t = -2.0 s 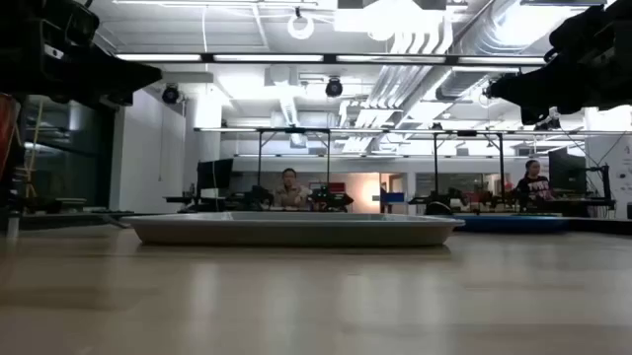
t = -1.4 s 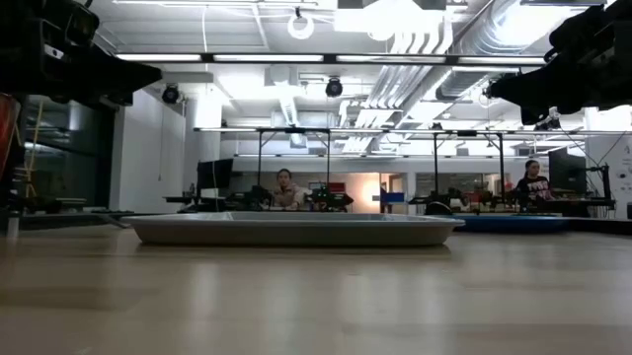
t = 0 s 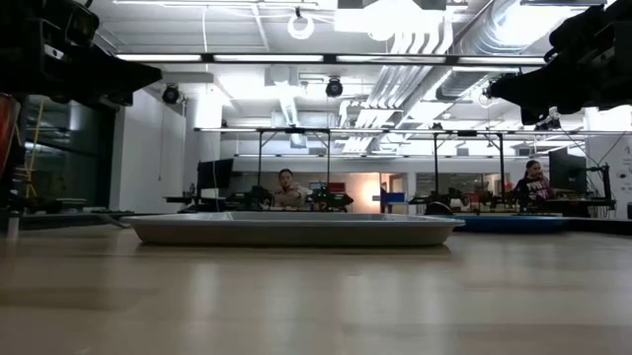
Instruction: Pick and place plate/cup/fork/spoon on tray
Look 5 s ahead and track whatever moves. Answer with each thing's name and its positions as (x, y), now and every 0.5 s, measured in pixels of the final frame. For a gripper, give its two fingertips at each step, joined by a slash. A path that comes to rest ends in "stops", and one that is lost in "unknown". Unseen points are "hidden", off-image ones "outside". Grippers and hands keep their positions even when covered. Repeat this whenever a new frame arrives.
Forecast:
robot's left gripper: (163, 76)/(163, 76) (163, 76)/(163, 76) (163, 76)/(163, 75) (163, 75)/(163, 75) (163, 75)/(163, 75) (161, 39)/(161, 38) (180, 81)/(180, 79) (171, 157)/(184, 159) (152, 205)/(166, 207) (152, 213)/(166, 214) (151, 222)/(163, 225)

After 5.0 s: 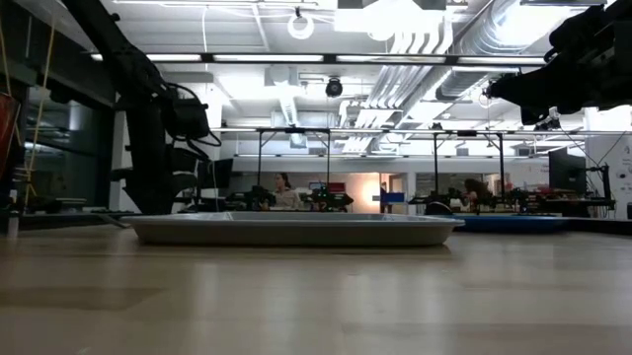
grey fork: (151, 224) (153, 224) (163, 196) (244, 158) (297, 187) (301, 201) (299, 206) hidden hidden hidden hidden
robot's left gripper: (151, 222)/(163, 225) (159, 225)/(161, 225) (169, 196)/(169, 196) (247, 151)/(247, 151) (308, 191)/(308, 191) (304, 200)/(304, 200) (301, 206)/(301, 206) (295, 222)/(295, 222) (295, 221)/(295, 223) (295, 220)/(295, 224) (293, 197)/(295, 201)

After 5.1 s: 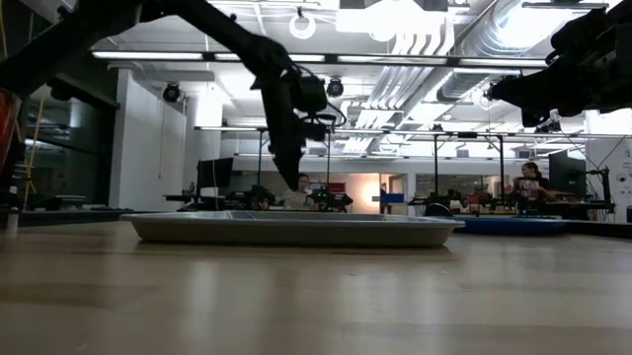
blue plate: (504, 225) (504, 225) (504, 225) (504, 225) (504, 225) (504, 225) (504, 225) (505, 224) (460, 190) (364, 175) (308, 193)
robot's left gripper: (291, 187)/(294, 189) (315, 142)/(321, 136) (270, 51)/(274, 39) (249, 24)/(251, 11) stops
robot's right gripper: (489, 92)/(489, 92) (489, 92)/(489, 92) (489, 92)/(489, 92) (486, 63)/(486, 63) outside (442, 112)/(446, 116) (465, 211)/(475, 202) (477, 230)/(486, 217) (464, 191)/(464, 191) (355, 121)/(355, 121) (311, 197)/(311, 197)

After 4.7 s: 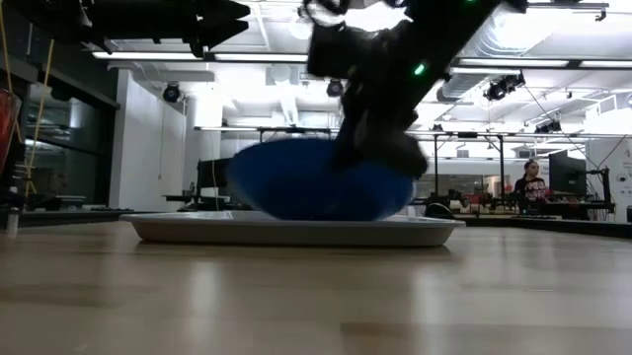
blue plate: (320, 179) (299, 202) (288, 207) (288, 216) (290, 221) stops
robot's right gripper: (329, 164)/(329, 164) (306, 211)/(306, 211) (293, 210)/(293, 210) (302, 213)/(300, 197) (393, 190)/(383, 176) outside outside outside outside outside (520, 137)/(520, 138)

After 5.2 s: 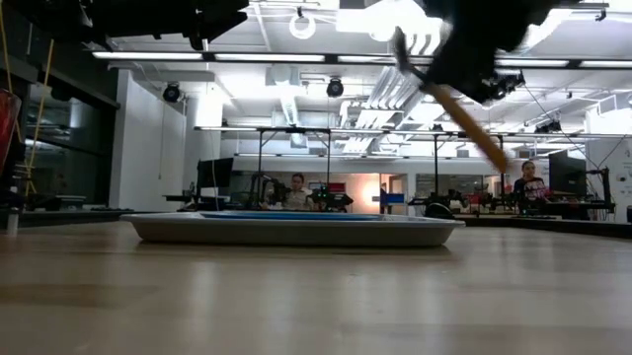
spoon with wooden handle: (449, 103) (375, 116) (342, 169) hidden hidden hidden hidden hidden hidden hidden hidden
robot's left gripper: (247, 16)/(249, 3) (245, 5)/outside outside outside outside outside outside outside stops
robot's right gripper: (420, 82)/(420, 84) (348, 83)/(348, 83) (336, 176)/(336, 176) (326, 208)/(326, 208) (321, 213)/(321, 213) (317, 212)/(317, 212) (318, 213)/(319, 210) (325, 198)/(326, 197) (384, 218)/(384, 218) stops

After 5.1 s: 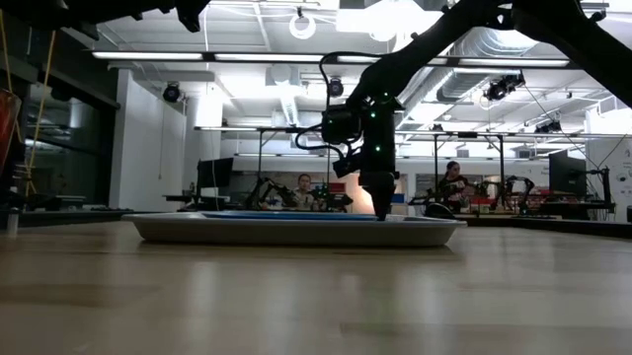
robot's left gripper: outside outside outside outside outside outside outside outside (269, 27)/(264, 10) (143, 56)/(109, 11) (70, 111)/(16, 84)
robot's right gripper: (381, 221)/(381, 221) (364, 220)/(364, 220) (347, 217)/(347, 217) (381, 220)/(381, 220) (362, 223)/(362, 223) (372, 222)/(372, 222) (360, 149)/(360, 149) (373, 89)/(373, 89) (379, 99)/(379, 99) (380, 103)/(380, 103) (380, 105)/(380, 105)

